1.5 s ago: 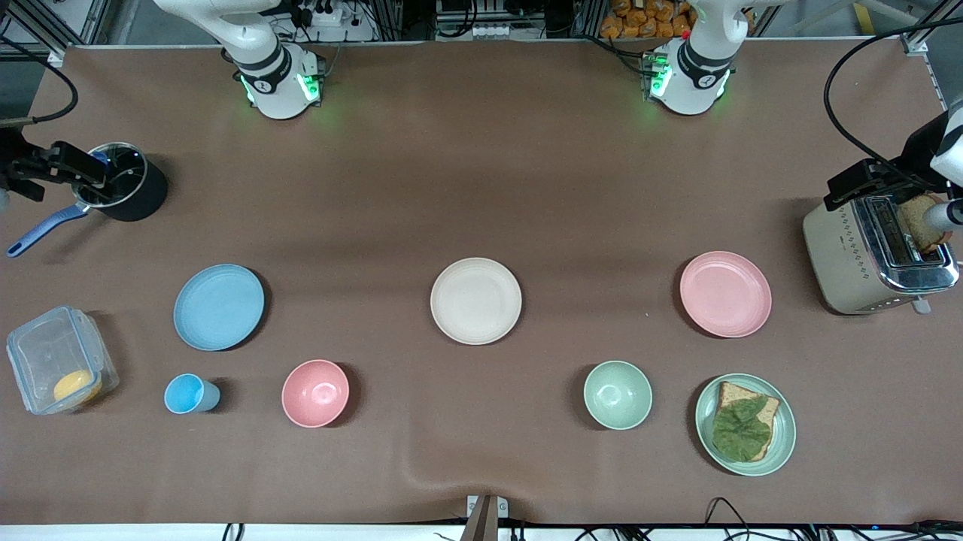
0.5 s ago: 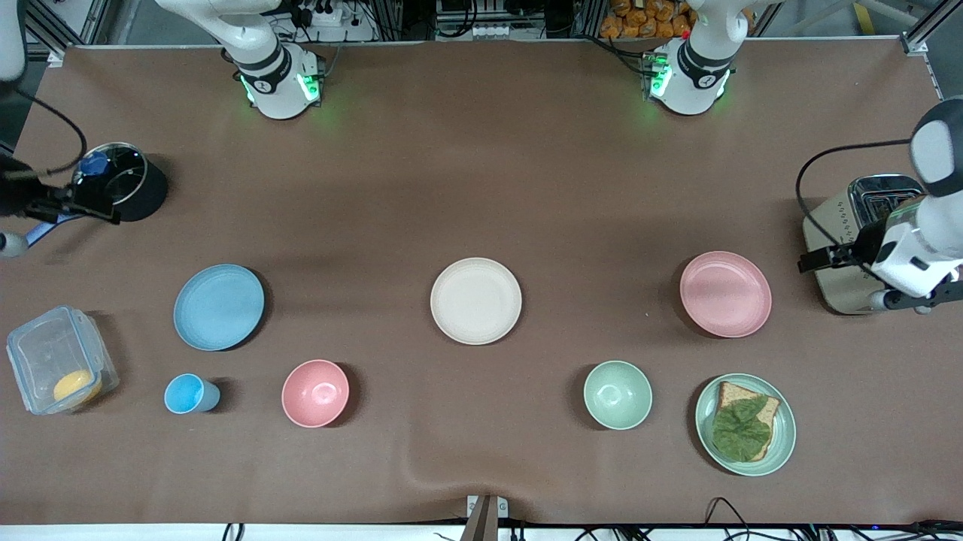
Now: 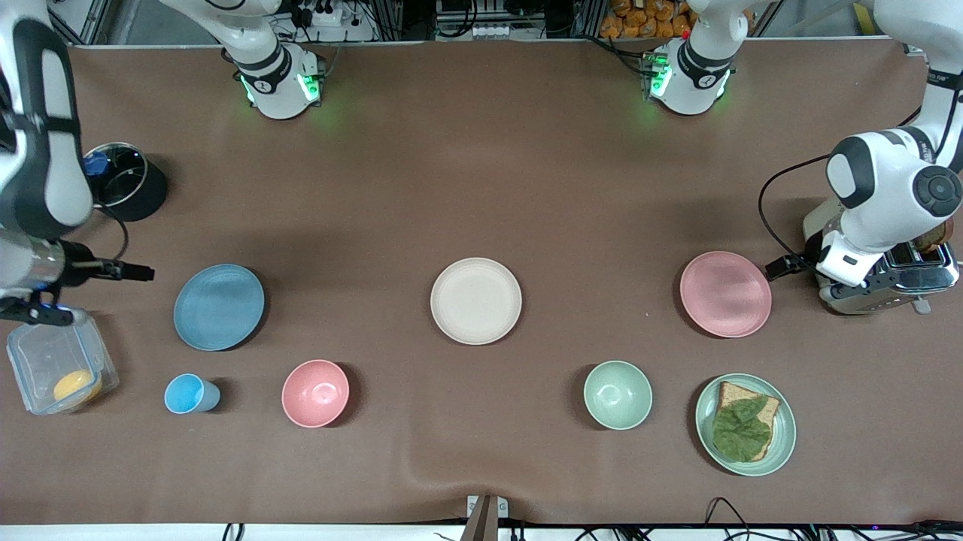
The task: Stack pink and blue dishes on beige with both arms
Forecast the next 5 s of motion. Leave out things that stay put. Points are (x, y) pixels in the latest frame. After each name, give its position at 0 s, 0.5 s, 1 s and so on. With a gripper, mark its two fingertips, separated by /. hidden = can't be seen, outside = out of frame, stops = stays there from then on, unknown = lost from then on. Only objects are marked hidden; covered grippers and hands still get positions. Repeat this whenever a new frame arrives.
pink plate: (725, 293) (727, 293) (728, 293) (730, 294) (731, 296) (702, 289) (661, 287) (639, 285) (612, 280) (580, 272) (519, 260)
blue plate: (220, 307) (220, 307) (220, 307) (220, 307) (223, 309) (224, 311) (221, 308) (215, 306) (220, 302) (236, 296) (241, 287)
robot's left gripper: (771, 278)/(809, 268) (759, 284)/(795, 275) (758, 287)/(783, 280) (769, 286)/(771, 285) (778, 287)/(780, 287) (758, 282)/(761, 282) (711, 280)/(713, 280) (686, 276)/(688, 275) (665, 270)/(667, 269) (629, 258)/(631, 257) (564, 247)/(566, 246)
robot's right gripper: (107, 270)/(151, 276) (147, 297)/(185, 302) (164, 297)/(200, 303) (183, 298)/(204, 303) (189, 300)/(194, 301) (187, 302)/(190, 303) (179, 298)/(183, 299) (169, 295)/(173, 295) (179, 291)/(182, 291) (195, 283)/(198, 283) (204, 272)/(207, 273)

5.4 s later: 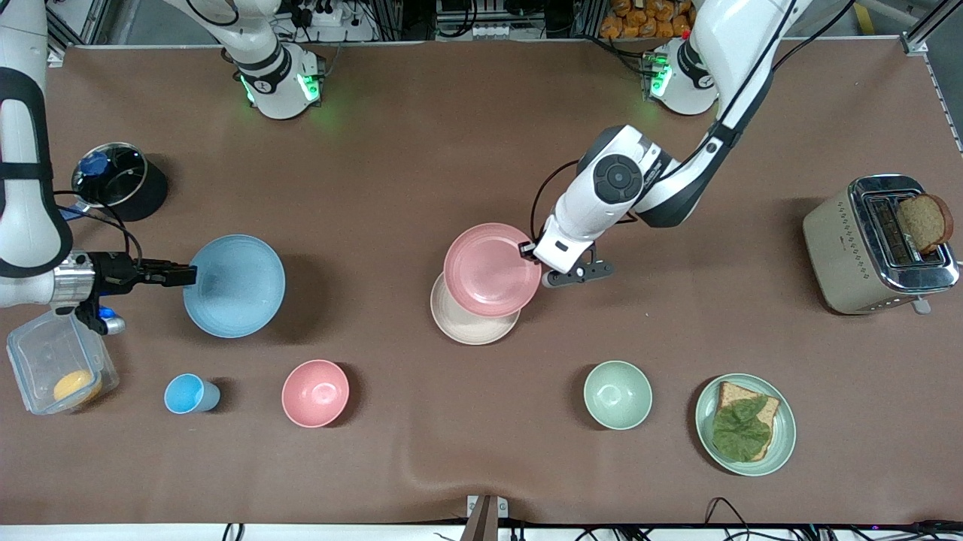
pink plate: (492, 269) (487, 279) (482, 289) (477, 297) (476, 298) (476, 298) (476, 298) (476, 298) (476, 298) (476, 298) hidden
blue plate: (235, 286) (235, 286) (235, 286) (236, 286) (264, 289) (336, 295) (409, 296) (456, 299) (464, 299) (470, 299) (474, 299)
robot's left gripper: (536, 260)/(538, 259) (528, 281)/(530, 280) (521, 288)/(523, 288) (519, 289)/(520, 289) (525, 308)/(551, 305) (647, 295)/(698, 283) (745, 253)/(807, 241) (781, 227)/(847, 219) (812, 215)/(874, 207) (826, 205)/(889, 196) (807, 205)/(870, 197)
robot's right gripper: (200, 270)/(202, 270) (201, 270)/(203, 270) (201, 270)/(203, 270) (201, 270)/(203, 270) (217, 272)/(219, 273) (299, 278)/(302, 279) (371, 272)/(374, 274) (425, 274)/(427, 275) (437, 276)/(439, 277) (431, 276)/(434, 277) (427, 271)/(443, 280)

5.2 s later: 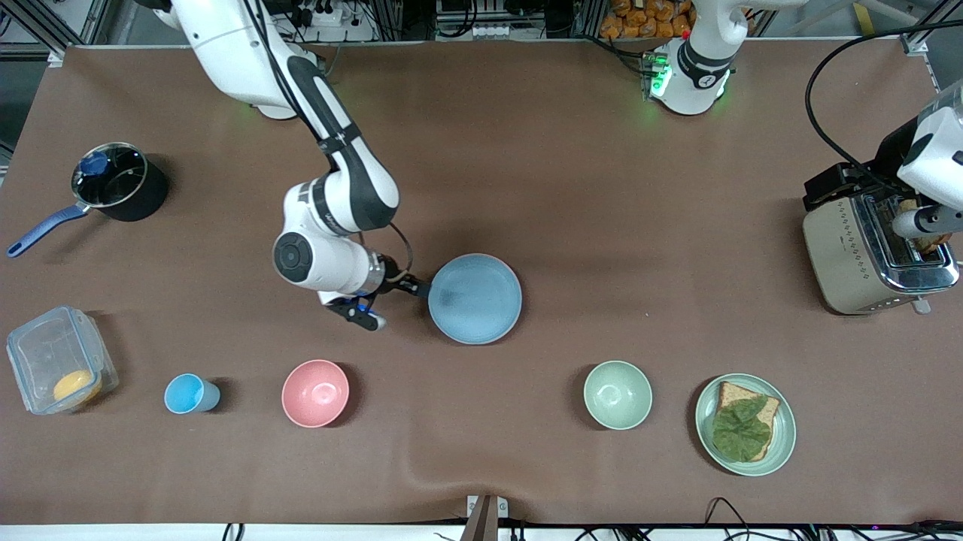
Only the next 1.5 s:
robot's right gripper: (400, 275)/(426, 287) (265, 280)/(306, 286) (135, 266)/(179, 266) (77, 214)/(129, 210)

